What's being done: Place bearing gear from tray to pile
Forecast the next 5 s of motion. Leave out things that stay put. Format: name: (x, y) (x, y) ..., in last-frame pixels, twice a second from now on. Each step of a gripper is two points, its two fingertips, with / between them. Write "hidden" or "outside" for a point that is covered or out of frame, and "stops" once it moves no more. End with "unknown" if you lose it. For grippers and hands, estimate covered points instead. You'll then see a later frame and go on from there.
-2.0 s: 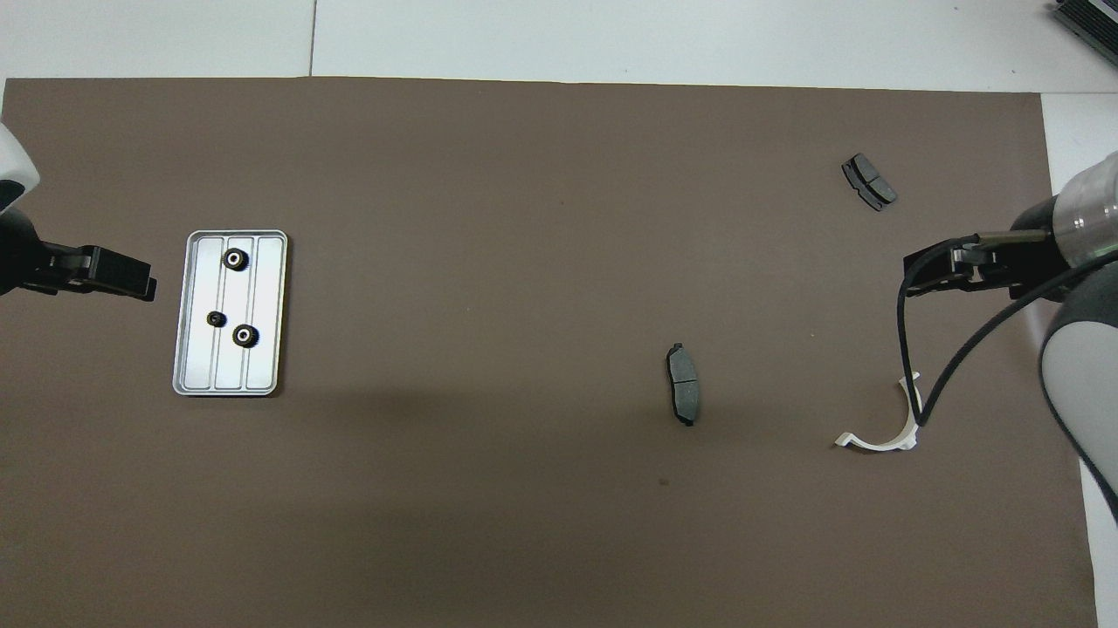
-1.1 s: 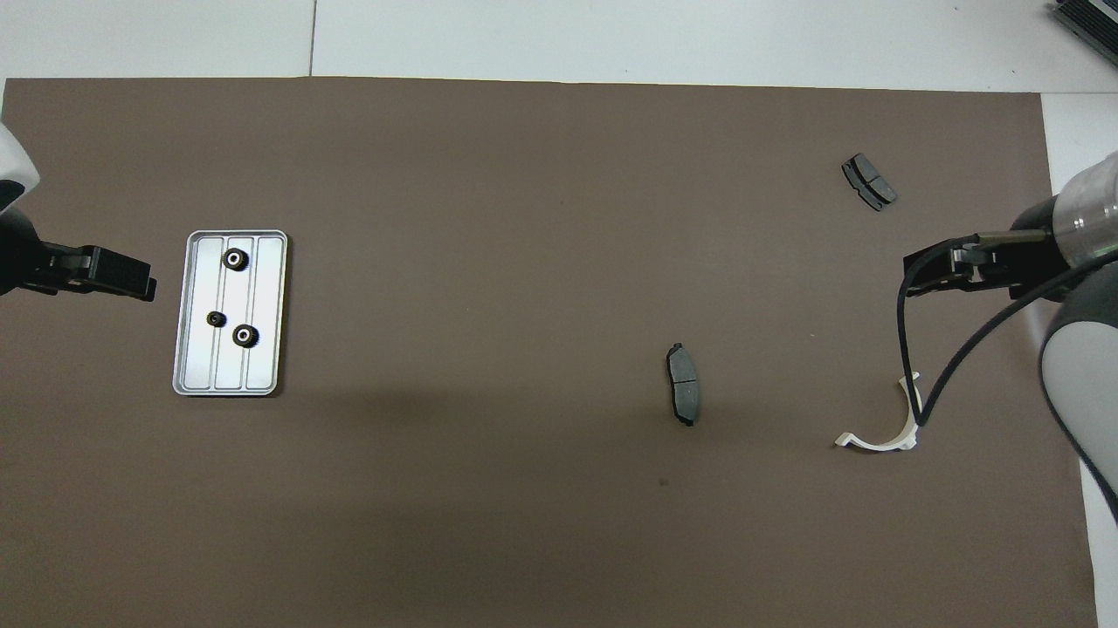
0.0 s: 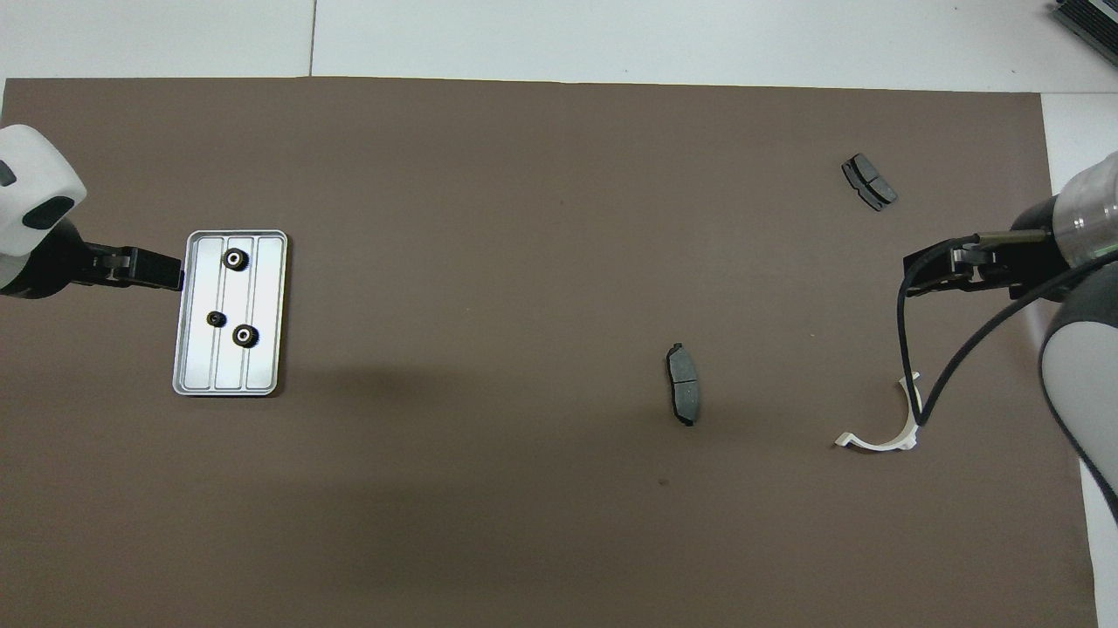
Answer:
black bearing gear: (245, 335) (245, 335) (245, 335) (245, 335) (245, 335) (245, 335) (245, 323) (265, 298) (388, 288) hidden (491, 351)
robot's left gripper: (174, 278)/(88, 273) (224, 262)/(152, 259) (247, 310)/(182, 310) (255, 332)/(206, 334) (258, 336)/(219, 341) (258, 340)/(226, 345) (253, 340)/(232, 343) (257, 293)/(236, 297) (429, 307)/(408, 313) (516, 346)/(476, 353) (389, 257)/(327, 273)
robot's right gripper: (1012, 287)/(914, 285) (1012, 287)/(914, 285) (1012, 287)/(914, 285) (1012, 287)/(914, 285) (1012, 287)/(914, 285) (1012, 287)/(914, 285) (1012, 287)/(914, 285) (1014, 286)/(916, 285) (1003, 290)/(907, 288) (1001, 293)/(905, 291) (978, 280)/(885, 279)

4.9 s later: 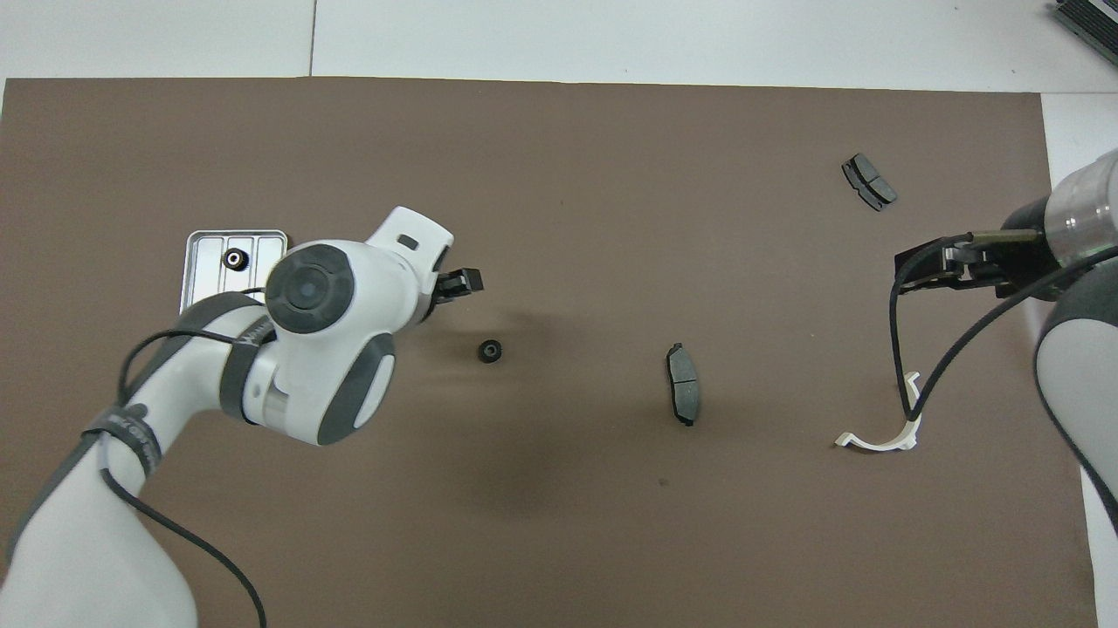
black bearing gear: (234, 260) hidden hidden (234, 260) (234, 257) (244, 234) (292, 213) (353, 223) (426, 249) (489, 304) (482, 324)
robot's left gripper: (460, 282)/(399, 300) (259, 259)/(195, 265) (257, 262)/(200, 265) (258, 259)/(218, 260) (246, 258)/(224, 259) (239, 230)/(215, 231) (305, 215)/(283, 221) (357, 228)/(335, 235) (425, 254)/(403, 260) (481, 307)/(457, 311) (448, 264)/(388, 280)
robot's right gripper: (997, 285)/(903, 283) (846, 278)/(760, 274) (664, 293)/(591, 283) (582, 328)/(515, 317) (532, 335)/(471, 324) (523, 335)/(464, 327) (510, 340)/(469, 335) (503, 339)/(479, 336) (530, 309)/(510, 306) (678, 247)/(656, 245) (790, 262)/(768, 263)

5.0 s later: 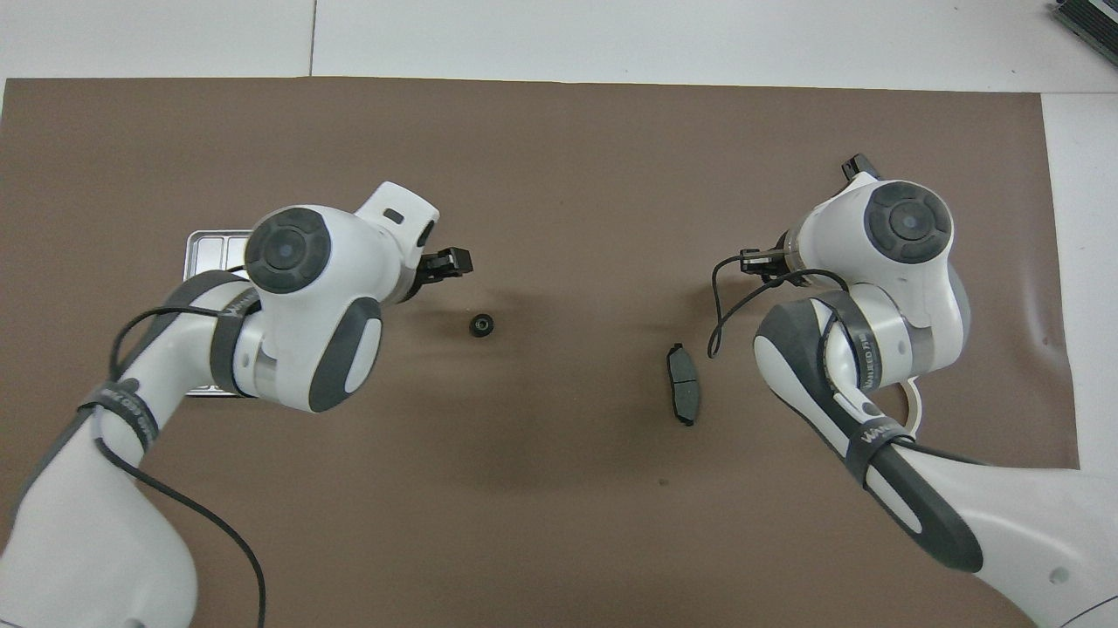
small black bearing gear: hidden (217, 319) (217, 319) (217, 319) (217, 319) (217, 312) (245, 298) (291, 282) (335, 275) (362, 277) (388, 282)
robot's left gripper: (447, 263)/(386, 280) (265, 238)/(203, 254) (253, 294)/(204, 305) (242, 300)/(202, 309) (235, 310)/(196, 318) (230, 310)/(204, 315) (220, 299)/(211, 301) (248, 278)/(239, 279) (345, 282)/(336, 284) (358, 284)/(349, 287) (367, 286)/(358, 289)
robot's right gripper: (791, 263)/(769, 263) (872, 282)/(850, 283) (897, 284)/(854, 286) (813, 269)/(757, 269) (654, 278)/(590, 270) (554, 297)/(494, 290) (524, 309)/(471, 306) (510, 325)/(466, 324) (499, 321)/(477, 320) (500, 316)/(479, 315) (546, 275)/(524, 272)

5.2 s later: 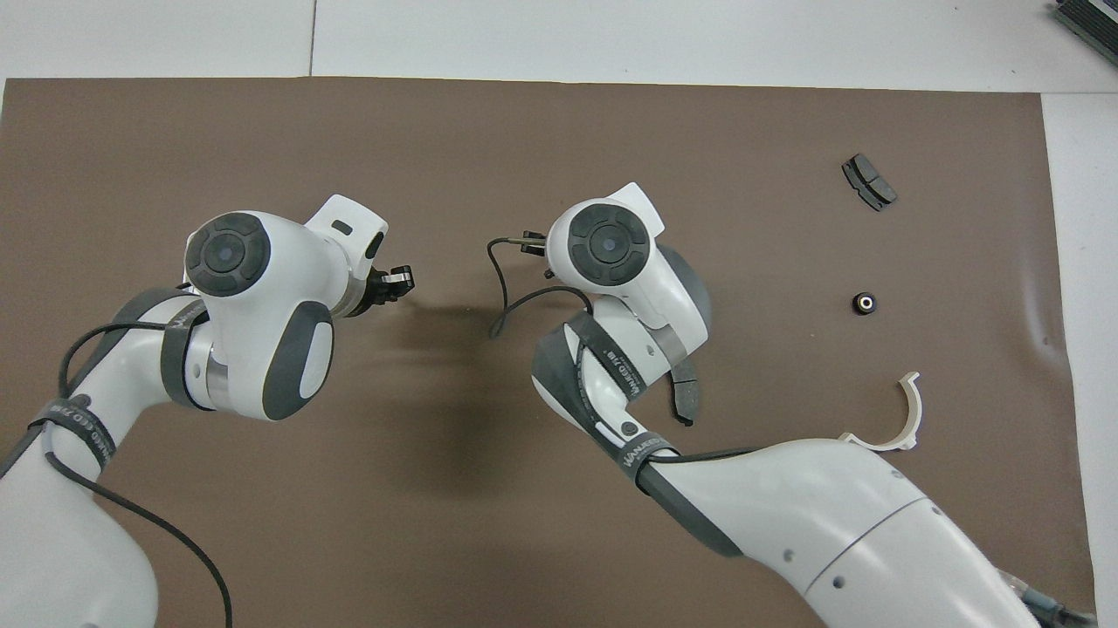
small black bearing gear: (398, 284) (500, 313) hidden hidden (505, 321) (505, 321) (505, 321) hidden hidden hidden hidden
robot's left gripper: (388, 290)/(380, 293) (486, 313)/(477, 315) (526, 316)/(516, 317) (533, 307)/(506, 313) (500, 274)/(472, 283) (307, 235)/(269, 245) (176, 263)/(93, 269) (139, 278)/(42, 281) (174, 279)/(79, 277) (190, 303)/(101, 301) (187, 275)/(96, 273)
robot's right gripper: (581, 253)/(560, 249) (722, 267)/(699, 264) (782, 340)/(760, 339) (810, 355)/(786, 355) (804, 324)/(744, 322) (683, 286)/(620, 281) (584, 279)/(523, 272) (542, 286)/(486, 280) (526, 311)/(482, 309) (521, 319)/(486, 318) (519, 318)/(498, 317)

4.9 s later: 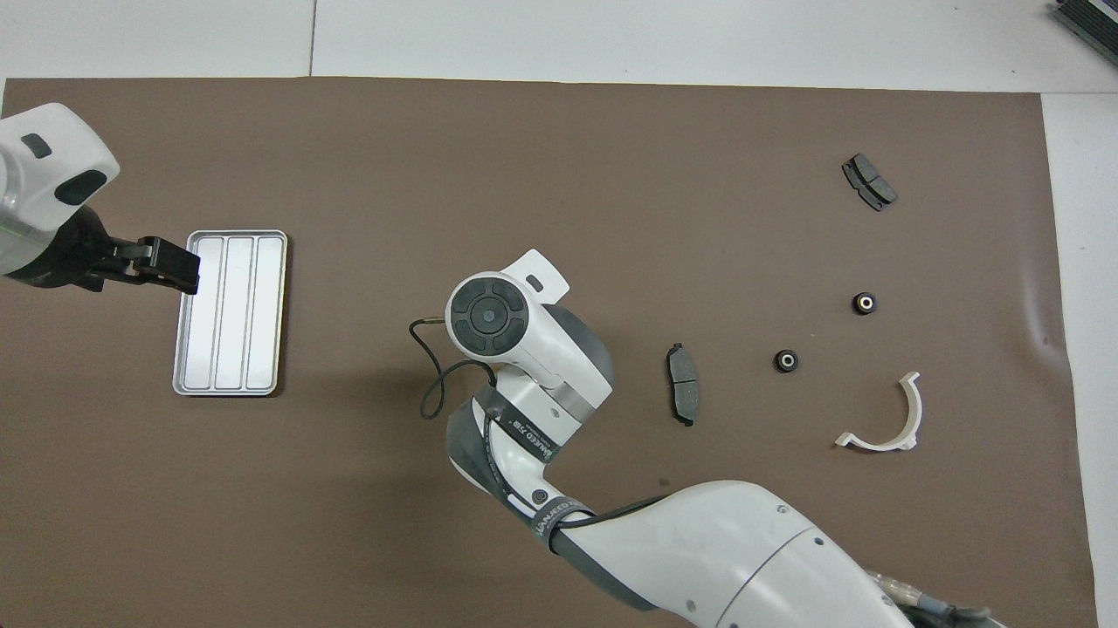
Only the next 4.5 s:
robot's left gripper: (188, 282)/(97, 280) (186, 261)/(94, 258) (182, 261)/(90, 259) (168, 259)/(75, 259) stops
robot's right gripper: (522, 319)/(494, 318) (535, 295)/(520, 294) (668, 215)/(653, 213) (776, 200)/(761, 199) (804, 204)/(779, 201) (855, 193)/(791, 185) (921, 211)/(840, 201) (985, 251)/(892, 246) (989, 291)/(894, 289) (985, 302)/(890, 299)

